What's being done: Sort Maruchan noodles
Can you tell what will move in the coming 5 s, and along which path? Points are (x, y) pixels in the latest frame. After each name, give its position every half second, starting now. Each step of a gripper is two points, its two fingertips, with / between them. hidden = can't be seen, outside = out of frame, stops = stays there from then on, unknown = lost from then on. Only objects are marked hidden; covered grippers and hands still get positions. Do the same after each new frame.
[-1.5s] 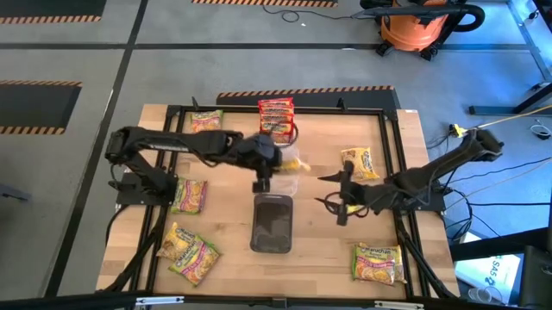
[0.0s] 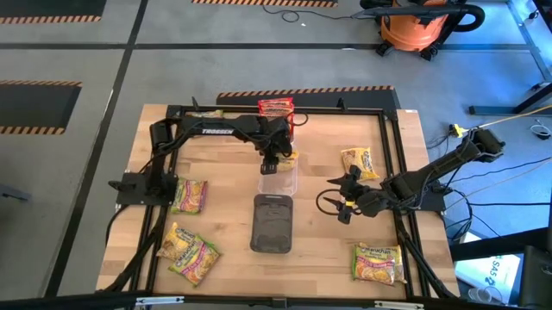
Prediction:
yellow noodle packet: (360, 164) (360, 164) (360, 164) (360, 164) (360, 164) (360, 165) (357, 170) (344, 193) (332, 223) stops
robot's left gripper: (278, 157)/(277, 164) (278, 152)/(278, 162) (277, 143)/(278, 153) (270, 180)/(271, 192) (273, 221)/(275, 233) (274, 236)/(276, 249) (274, 239)/(276, 253) (276, 236)/(278, 249) (281, 230)/(283, 243) (315, 234)/(316, 248) (330, 236)/(331, 248)
robot's right gripper: (323, 198)/(327, 183) (323, 198)/(327, 184) (323, 199)/(326, 185) (324, 196)/(328, 182) (345, 168)/(354, 159) (354, 165)/(364, 159) (348, 181)/(356, 172) (344, 213)/(344, 200) (340, 241)/(336, 226) (346, 218)/(348, 206) (341, 217)/(345, 207)

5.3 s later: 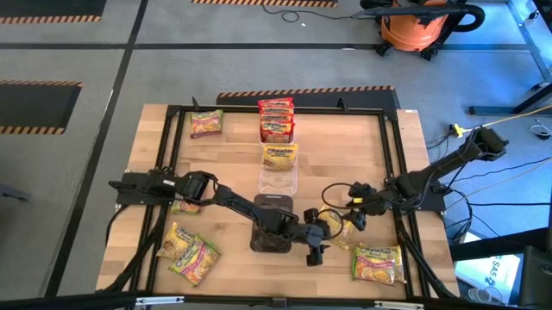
yellow noodle packet: (335, 226) (336, 226) (335, 226) (333, 224) (332, 221) (329, 211) (311, 186) (285, 162) (276, 158) (278, 161) (279, 164)
robot's left gripper: (328, 234)/(330, 246) (327, 234)/(328, 246) (327, 233)/(328, 245) (327, 234)/(328, 247) (328, 227)/(330, 239) (317, 226)/(318, 240) (277, 218)/(279, 232) (262, 211)/(264, 224) (258, 218)/(259, 230) stops
robot's right gripper: (342, 217)/(346, 207) (340, 220)/(345, 210) (336, 226)/(340, 218) (333, 227)/(335, 221) (329, 224)/(330, 221) (328, 221)/(328, 218) (314, 195)/(314, 189) (283, 164)/(283, 159) (277, 166)/(277, 161) stops

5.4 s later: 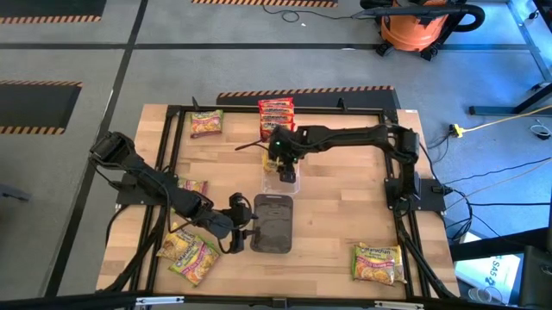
green and pink noodle packet: (373, 263) (373, 263) (373, 263) (373, 263) (373, 263) (373, 263) (371, 261) (356, 246) (340, 235) (332, 227) (330, 226)
robot's left gripper: (259, 219)/(260, 232) (259, 221)/(259, 233) (259, 220)/(260, 232) (272, 219)/(272, 231) (255, 250)/(256, 264) (265, 285)/(264, 300) (268, 282)/(266, 297) (272, 276)/(271, 290) (273, 275)/(271, 290) (284, 271)/(283, 286) (312, 289)/(310, 304)
robot's right gripper: (277, 171)/(277, 159) (277, 161)/(279, 148) (284, 163)/(285, 149) (314, 228)/(312, 212) (336, 268)/(334, 252) (376, 304)/(377, 291) (376, 298)/(379, 284) (366, 265)/(370, 250) (355, 251)/(361, 237) (360, 257)/(363, 241) (385, 270)/(387, 255)

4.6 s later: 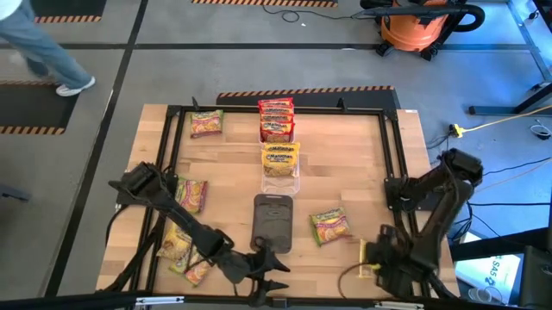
yellow noodle packet: (380, 261) (379, 260) (361, 258) (342, 254) (346, 254) (346, 255) (346, 255) (347, 256) (343, 253) (327, 233) (297, 189)
robot's left gripper: (289, 272)/(288, 287) (314, 290)/(312, 306) (317, 286)/(315, 301) (321, 275)/(321, 290) (331, 273)/(331, 288) (332, 268)/(332, 281) (330, 262)/(331, 275) (330, 259)/(331, 271) (327, 267)/(327, 281) (292, 274)/(289, 289) (267, 239)/(265, 253)
robot's right gripper: (370, 261)/(372, 246) (383, 271)/(384, 256) (361, 268)/(364, 254) (345, 264)/(348, 249) (353, 246)/(357, 234) (348, 251)/(352, 238) (346, 256)/(350, 244) (342, 264)/(344, 255) (343, 264)/(343, 259) (329, 247)/(329, 240) (299, 194)/(299, 188)

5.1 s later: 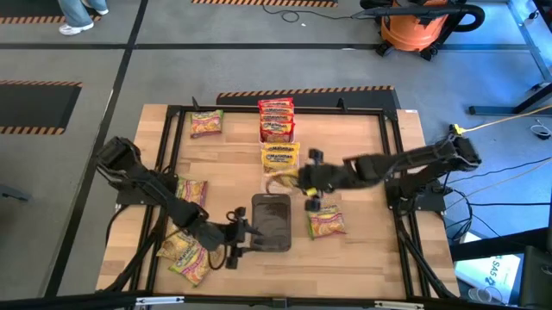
yellow noodle packet: (287, 179) (278, 161) (281, 165) (283, 169) (283, 172) stops
green and pink noodle packet: (195, 261) (195, 261) (195, 261) (195, 261) (195, 261) (195, 261) (195, 261) (195, 261) (195, 261) (207, 252) (226, 226)
robot's left gripper: (263, 236)/(261, 250) (252, 223)/(251, 236) (252, 223)/(251, 235) (252, 223)/(251, 235) (252, 223)/(251, 235) (252, 223)/(251, 235) (256, 221)/(256, 234) (217, 244)/(222, 255) (163, 287)/(173, 296) (192, 273)/(200, 282) (209, 232)/(218, 240)
robot's right gripper: (293, 186)/(294, 179) (280, 165)/(280, 159) (284, 172)/(283, 166) (285, 176)/(284, 169) (283, 176)/(281, 162) (286, 176)/(283, 162) (308, 192)/(307, 177) (316, 227)/(313, 210) (319, 244)/(315, 227) (318, 249)/(314, 232) (316, 250)/(312, 233)

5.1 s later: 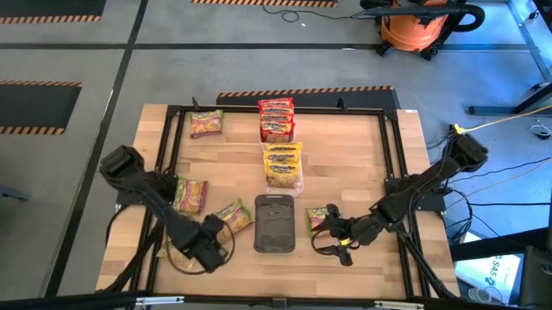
yellow noodle packet: (179, 246) (183, 245) (190, 247) (218, 260) (233, 266) (239, 268) (243, 270) (258, 266) (260, 266) stops
robot's left gripper: (206, 236)/(214, 244) (177, 247)/(188, 251) (186, 249)/(195, 257) (218, 263)/(222, 274) (236, 272)/(239, 284) (228, 273)/(234, 283) (240, 275)/(244, 286) (252, 266)/(257, 276) (264, 274)/(268, 285) (254, 283)/(258, 294) (246, 273)/(252, 282)
robot's right gripper: (315, 250)/(312, 233) (313, 254)/(309, 237) (314, 258)/(310, 241) (313, 258)/(310, 242) (313, 270)/(310, 254) (284, 283)/(284, 266) (277, 280)/(282, 266) (278, 272)/(283, 258) (278, 287)/(279, 270) (273, 292)/(272, 274) (270, 288)/(270, 270)

